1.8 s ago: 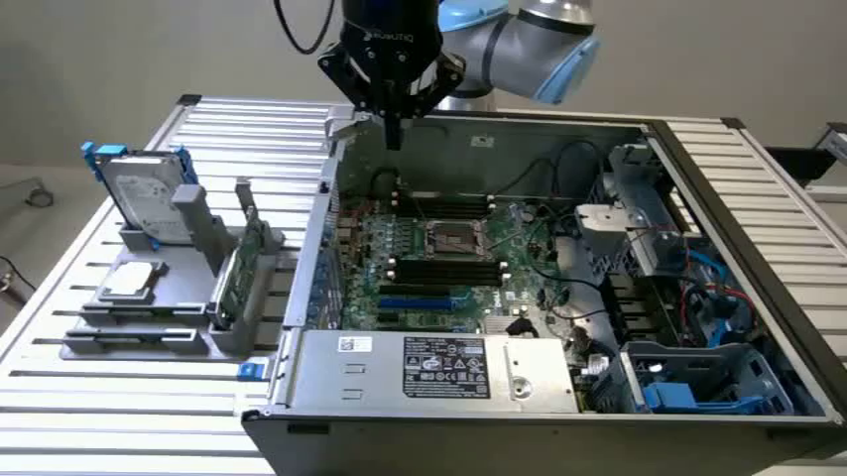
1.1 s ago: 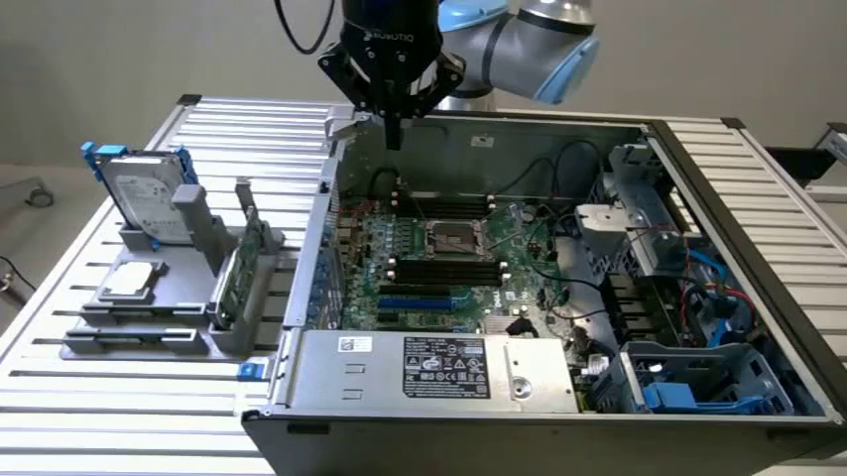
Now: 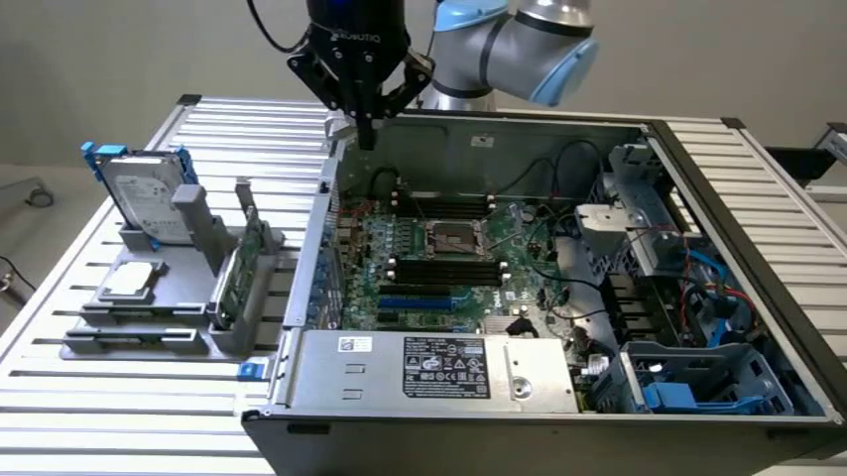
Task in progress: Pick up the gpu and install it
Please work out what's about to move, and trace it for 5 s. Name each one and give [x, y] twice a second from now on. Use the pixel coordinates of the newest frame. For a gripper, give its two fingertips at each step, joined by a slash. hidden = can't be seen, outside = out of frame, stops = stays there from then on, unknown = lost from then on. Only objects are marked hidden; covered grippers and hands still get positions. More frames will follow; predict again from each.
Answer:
gripper: [368, 144]/[368, 144] [346, 146]/[345, 146] [323, 149]/[323, 149] [301, 152]/[300, 152] [279, 155]/[278, 155] [264, 158]/[264, 158] [261, 161]/[260, 161] [257, 163]/[256, 163] [253, 165]/[252, 165] [244, 168]/[244, 168] [236, 171]/[235, 171]

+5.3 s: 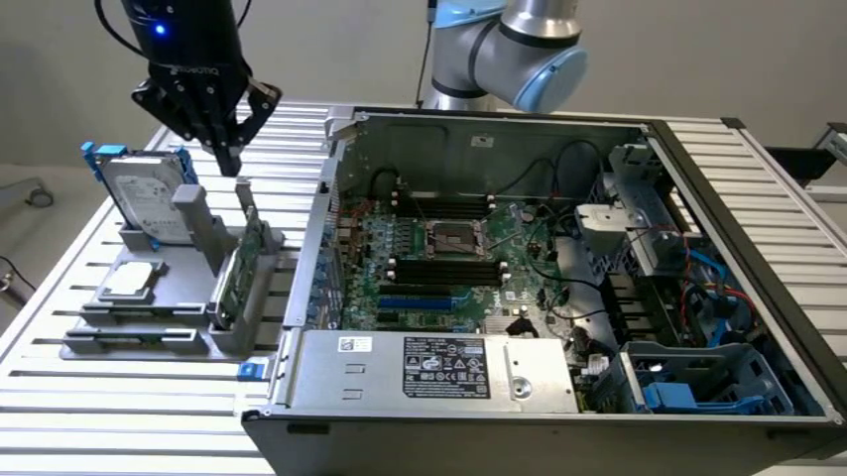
gripper: [233, 172]/[232, 172] [228, 174]/[228, 174] [222, 177]/[221, 177] [219, 178]/[219, 178] [219, 178]/[219, 178] [219, 178]/[219, 178] [224, 178]/[214, 178] [232, 180]/[206, 179] [233, 189]/[207, 188] [233, 198]/[207, 197] [232, 208]/[206, 207]

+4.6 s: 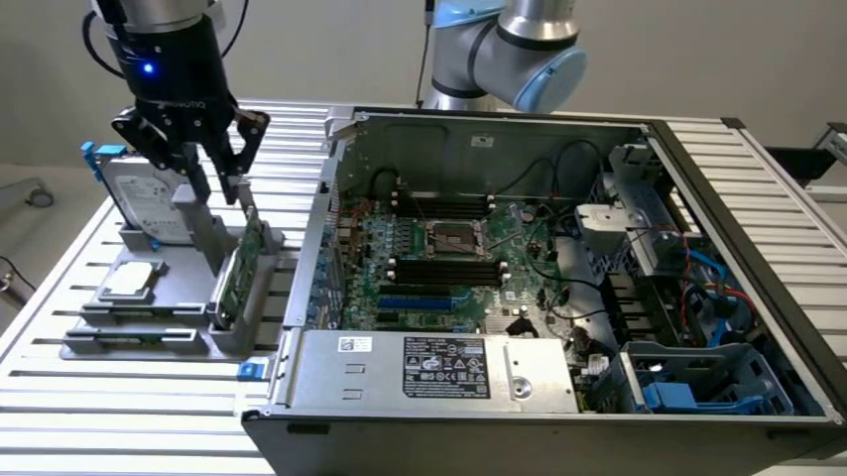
gripper: [232, 200]/[207, 199] [231, 210]/[206, 209] [231, 219]/[205, 218] [231, 229]/[205, 228] [232, 239]/[207, 238] [234, 246]/[209, 245] [236, 252]/[211, 251] [238, 257]/[214, 256] [240, 262]/[216, 261] [243, 265]/[219, 265] [245, 266]/[222, 266]

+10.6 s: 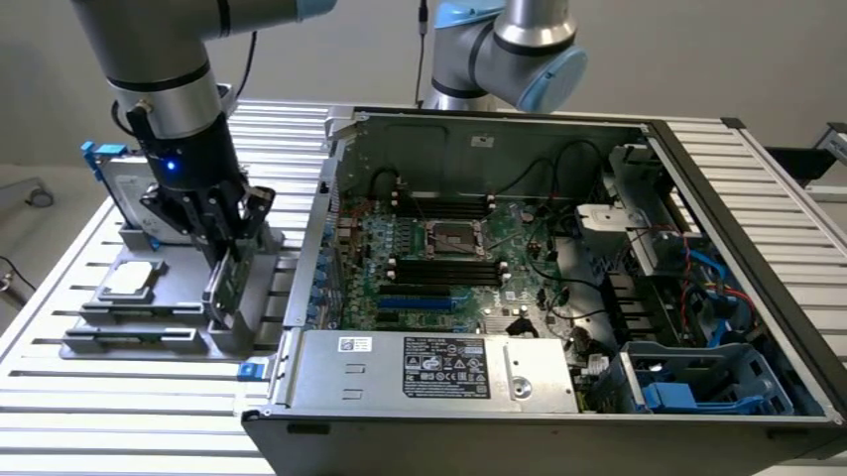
green graphics card: [233, 259] [228, 246] [223, 234] [217, 219] [214, 204] [222, 189] [236, 175] [255, 160] [276, 151] [300, 149] [324, 153]
gripper: [239, 256]/[225, 256] [235, 245]/[220, 244] [229, 231]/[214, 230] [224, 216]/[208, 216] [221, 200]/[204, 200] [228, 184]/[211, 183] [246, 168]/[228, 167] [265, 152]/[246, 151] [286, 137]/[267, 136] [311, 136]/[291, 135] [336, 138]/[317, 137]

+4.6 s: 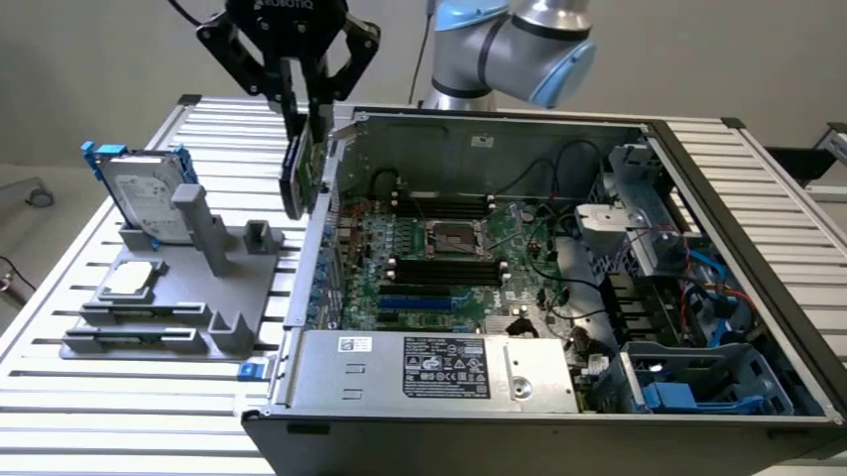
green graphics card: [304, 148] [328, 154] [354, 161] [383, 169] [408, 178] [434, 188] [458, 195] [469, 199] stops
gripper: [316, 137]/[297, 136] [341, 139]/[322, 138] [367, 147]/[348, 146] [392, 155]/[373, 154] [416, 163]/[398, 163] [439, 171]/[422, 171] [461, 179]/[444, 178] [473, 184]/[456, 184] stops

